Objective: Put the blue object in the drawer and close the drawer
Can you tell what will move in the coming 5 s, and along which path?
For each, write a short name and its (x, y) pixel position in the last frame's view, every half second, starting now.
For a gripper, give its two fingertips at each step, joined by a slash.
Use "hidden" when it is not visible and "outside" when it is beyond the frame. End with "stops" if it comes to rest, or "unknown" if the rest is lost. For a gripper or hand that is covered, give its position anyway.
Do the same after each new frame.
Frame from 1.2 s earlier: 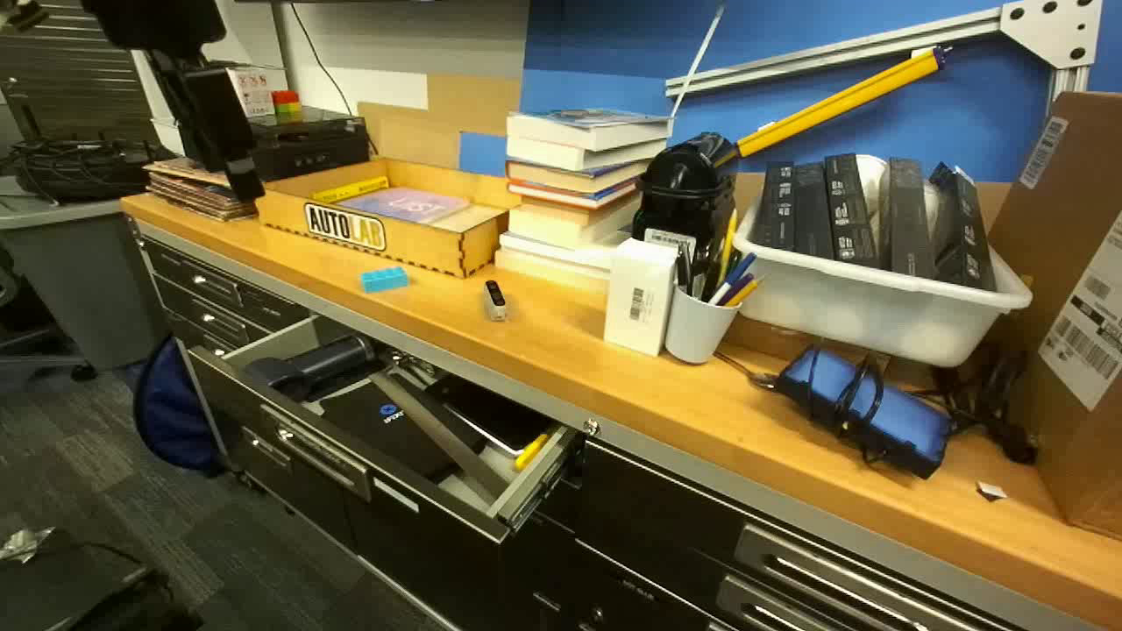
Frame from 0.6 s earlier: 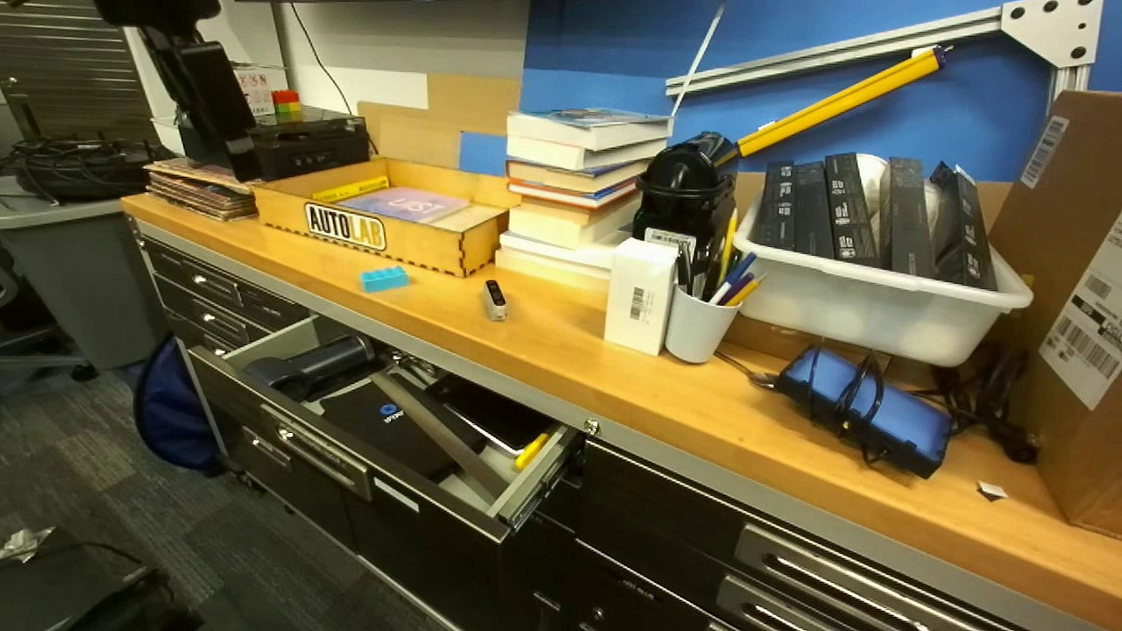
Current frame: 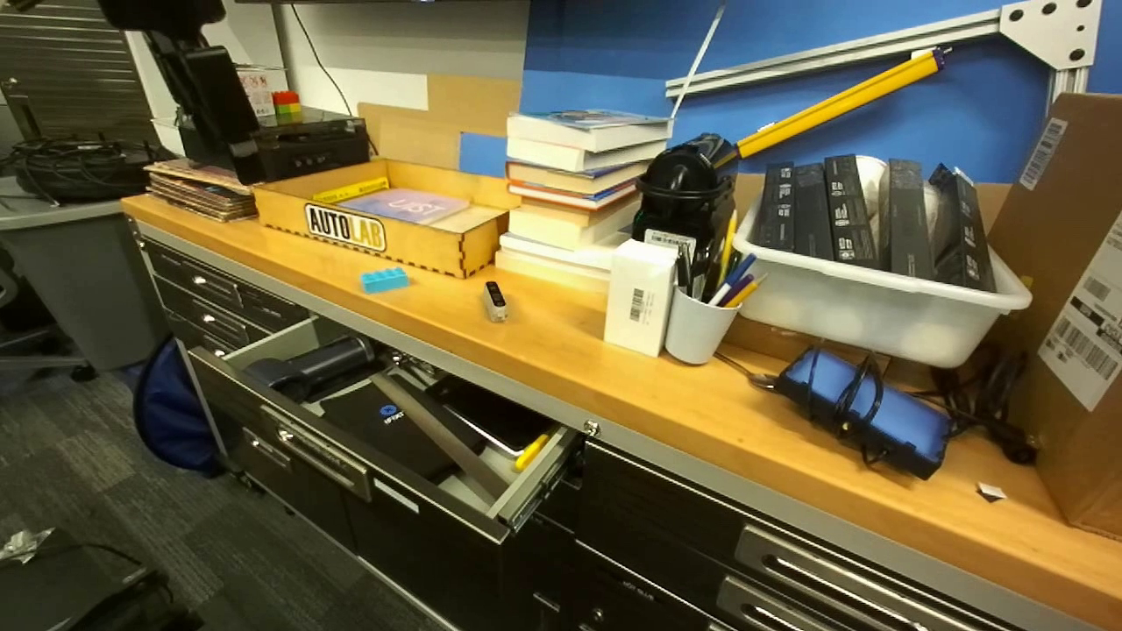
blue toy brick: (384, 279) (384, 279) (384, 279) (384, 279) (384, 279) (381, 278) (359, 285) (343, 322) (363, 368) (389, 396) (389, 396)
gripper: (258, 179)/(228, 156) (328, 185)/(293, 165) (368, 239)/(338, 223) (377, 261)/(355, 246) (400, 271)/(384, 255) (400, 282)/(392, 273) (389, 287)/(382, 280) (349, 329)/(346, 320) (388, 369)/(389, 354) (353, 389)/(360, 351) (282, 411)/(279, 372)

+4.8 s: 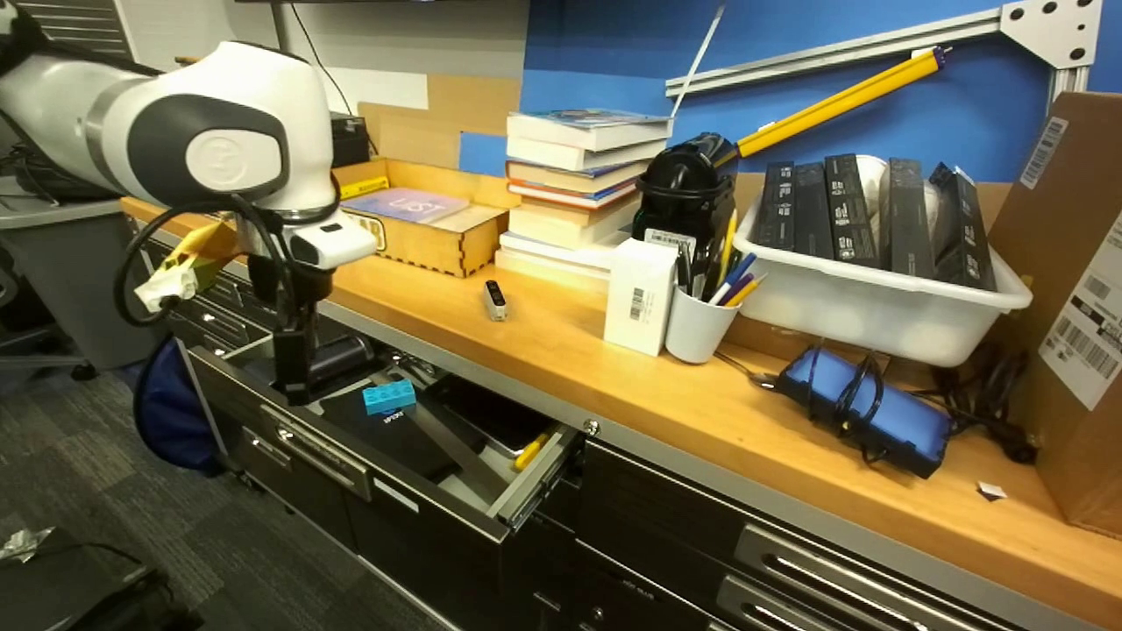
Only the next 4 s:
blue toy brick: (389, 396) (389, 396) (395, 393) (409, 384) hidden hidden hidden hidden hidden
black drawer with metal handle: (382, 422) (382, 422) (387, 420) (408, 413) (428, 406) (433, 405) stops
gripper: (303, 402)/(309, 361) (271, 437)/(252, 399) (276, 466)/(246, 429) (311, 441)/(295, 401) (363, 411)/(357, 370) (346, 421)/(332, 381) (342, 443)/(330, 405) (358, 450)/(357, 415) (360, 433)/(371, 403)

